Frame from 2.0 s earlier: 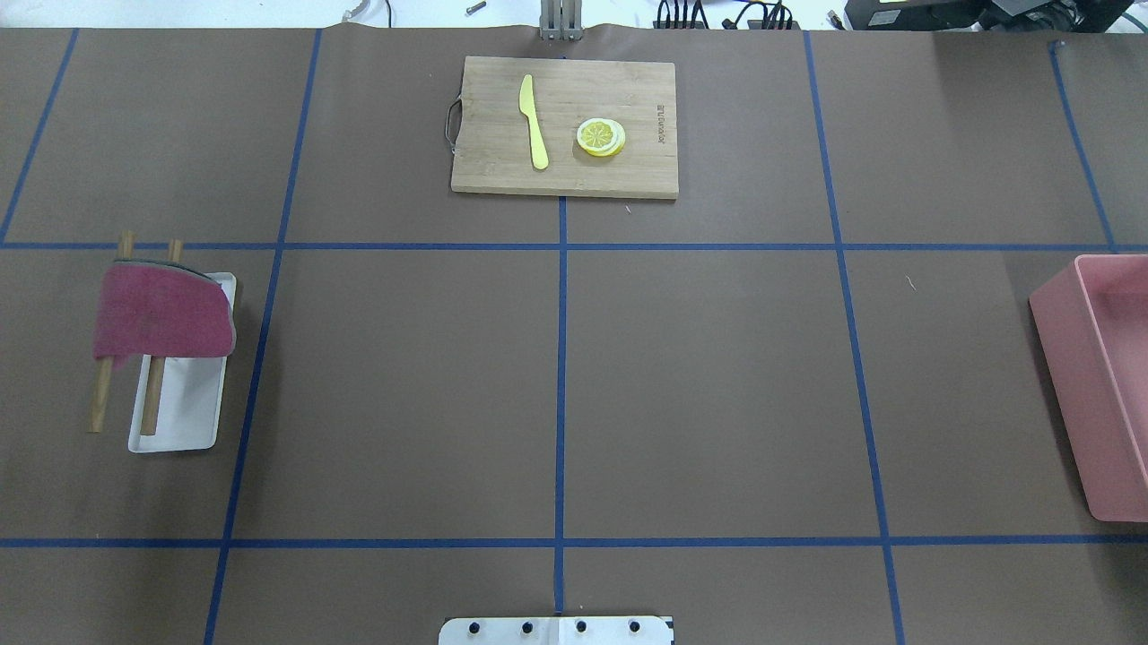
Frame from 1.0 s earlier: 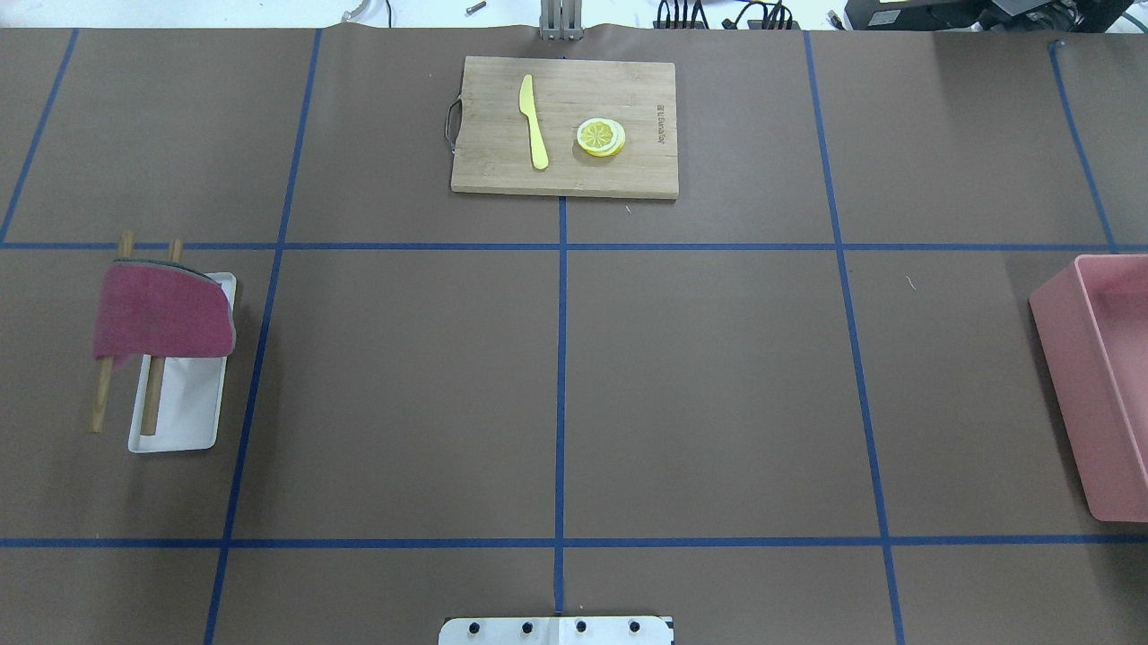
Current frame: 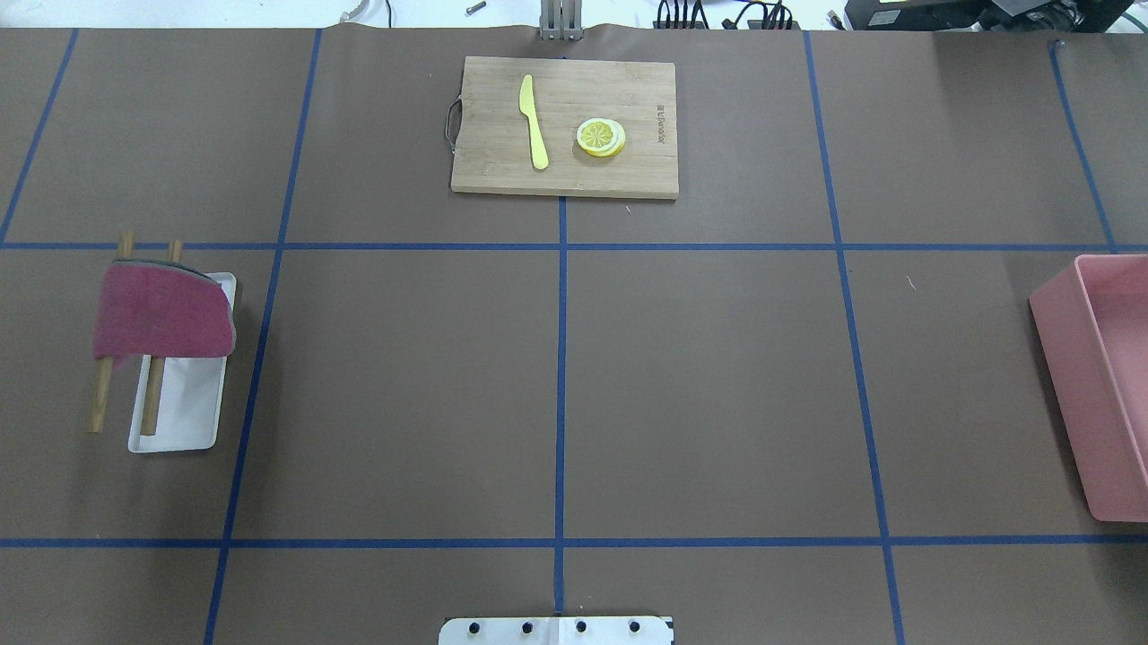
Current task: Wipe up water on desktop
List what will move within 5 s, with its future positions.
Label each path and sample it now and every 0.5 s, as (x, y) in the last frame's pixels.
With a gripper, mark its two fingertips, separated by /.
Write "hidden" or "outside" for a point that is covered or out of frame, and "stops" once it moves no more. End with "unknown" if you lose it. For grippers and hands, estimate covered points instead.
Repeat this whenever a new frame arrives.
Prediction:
robot's left gripper: outside outside outside outside/(19, 258) (37, 304)/(105, 287) (65, 309)/(125, 293) (77, 308)/(128, 295) (84, 307)/(134, 294) (93, 305)/(140, 294) (110, 306)/(131, 301) (110, 304)/(124, 301)

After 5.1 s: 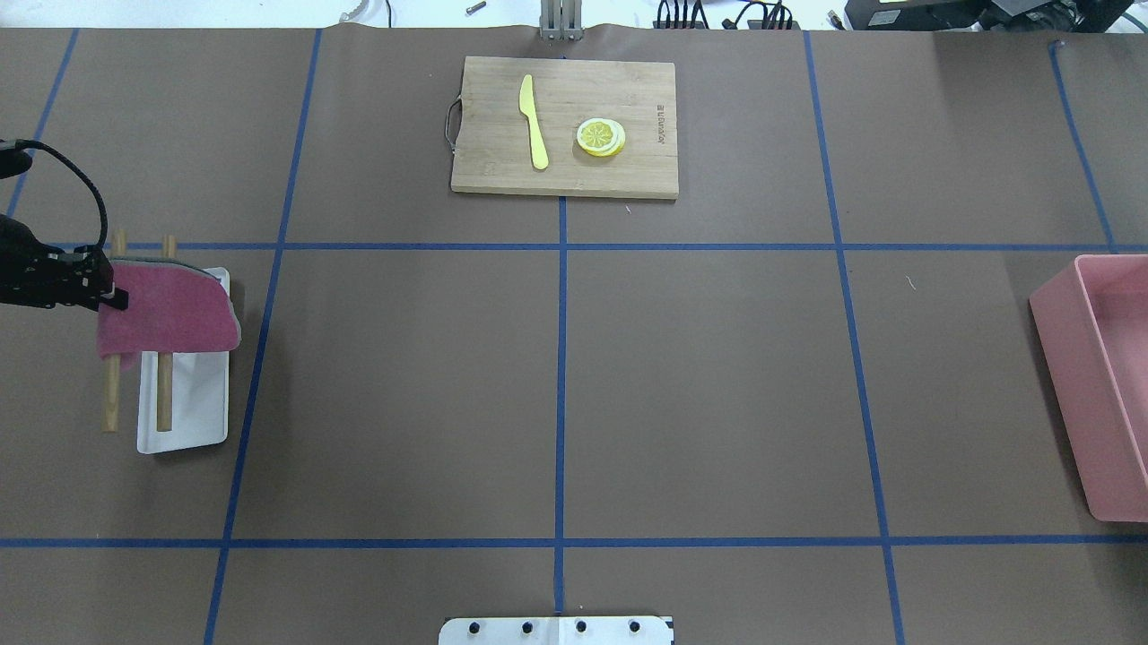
pink cloth: (167, 308) (165, 308) (167, 308) (168, 311) (164, 311) (183, 304) (330, 249) (500, 257) (581, 261) (608, 270) (626, 285)
robot's left gripper: (109, 304)/(123, 300) (108, 305)/(122, 301) (107, 304)/(123, 300) (99, 305)/(127, 298) (113, 301)/(115, 301) (134, 283)/(136, 282) (290, 219)/(293, 218) (476, 219)/(478, 218) (571, 216)/(574, 214) (607, 238)/(610, 236) (619, 254)/(621, 252)
robot's right gripper: outside outside outside outside outside outside (1111, 300)/outside (889, 292)/(934, 265) (701, 323)/(752, 289) (625, 338)/(678, 300) (604, 317)/(657, 282)

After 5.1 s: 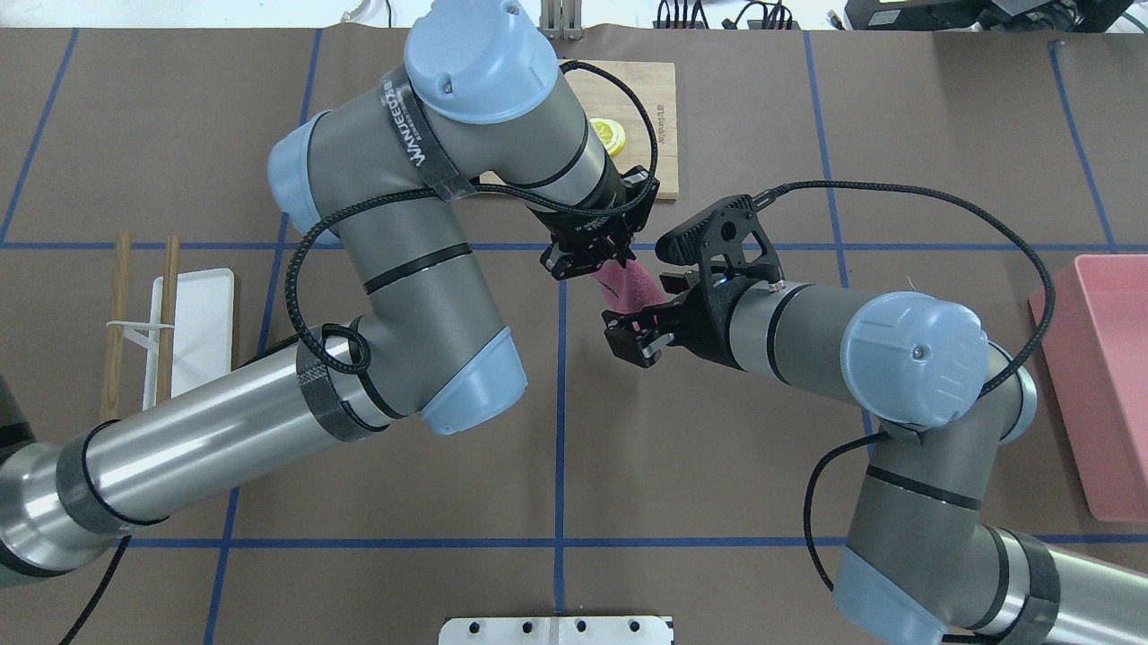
pink cloth: (630, 288) (626, 296) (625, 300) (700, 340) (774, 381) (798, 410) (742, 428) (732, 425) (814, 401) (759, 413) (701, 424)
robot's left gripper: (621, 256)/(623, 254) (623, 259)/(627, 256) (573, 236)/(612, 199) (421, 204)/(483, 146) (354, 198)/(417, 139) (336, 206)/(398, 147) (283, 207)/(348, 157) (110, 193)/(184, 168) outside outside outside
robot's right gripper: (604, 317)/(656, 282) (614, 308)/(635, 295) (622, 311)/(626, 309) (612, 401)/(615, 400) (796, 394)/(799, 393) (874, 390)/(877, 389) (715, 424)/(719, 423) (723, 406)/(726, 405) (872, 380)/(875, 379) (739, 402)/(742, 402) (618, 405)/(622, 405)

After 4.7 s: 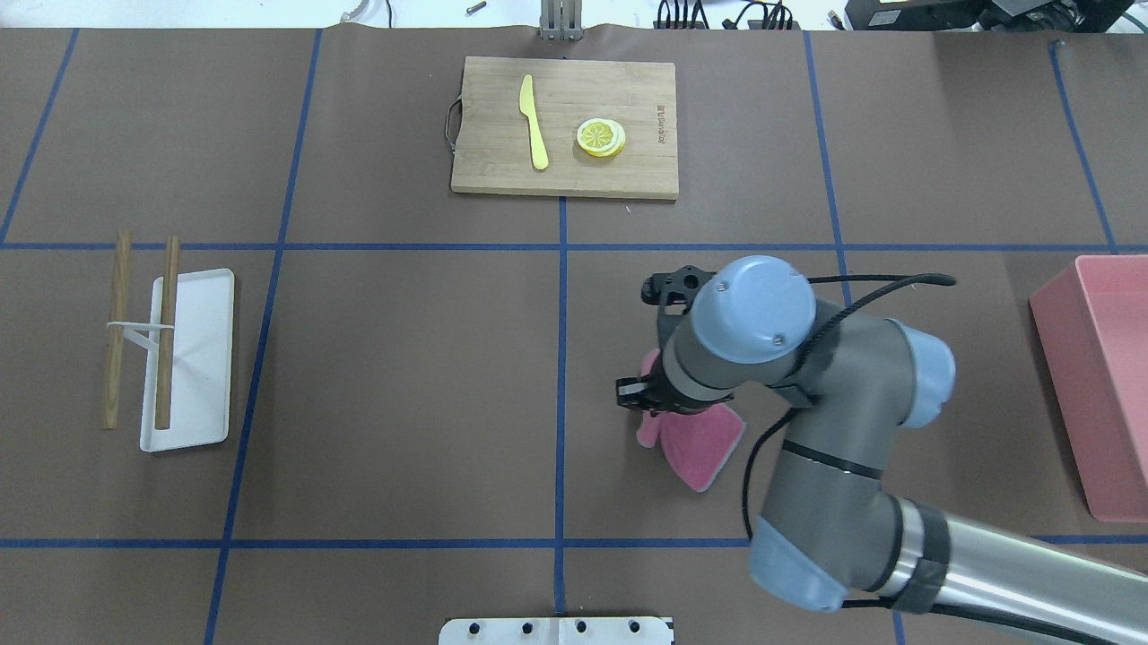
pink cloth: (691, 426) (706, 423) (941, 390) (1128, 360) hidden (1141, 403) stops
robot's right gripper: (653, 407)/(657, 407) (676, 406)/(680, 405) (941, 374)/(944, 373) outside outside outside outside outside outside outside outside

